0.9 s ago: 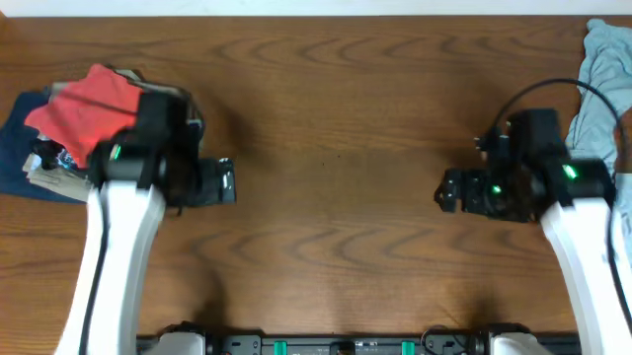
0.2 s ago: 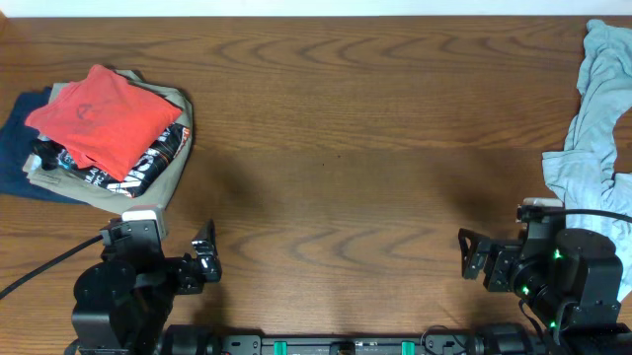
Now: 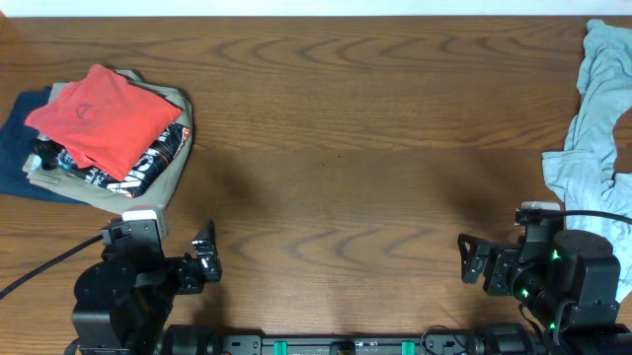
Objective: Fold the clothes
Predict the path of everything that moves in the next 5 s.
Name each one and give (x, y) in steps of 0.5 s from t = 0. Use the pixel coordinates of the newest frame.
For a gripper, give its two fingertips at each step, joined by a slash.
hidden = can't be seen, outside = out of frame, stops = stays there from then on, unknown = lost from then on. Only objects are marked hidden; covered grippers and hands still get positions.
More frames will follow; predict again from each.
robot's left gripper: (151, 224)/(212, 221) (151, 224)/(212, 221) (151, 224)/(212, 222) (152, 225)/(212, 222) (152, 225)/(212, 222) (152, 225)/(212, 222) (152, 225)/(212, 222) (152, 225)/(212, 222) (157, 237)/(214, 233) (166, 202)/(219, 199) (171, 202)/(223, 201)
robot's right gripper: (461, 237)/(516, 239) (462, 238)/(516, 239) (479, 222)/(537, 224) (481, 193)/(542, 193) (462, 198)/(516, 197) stops

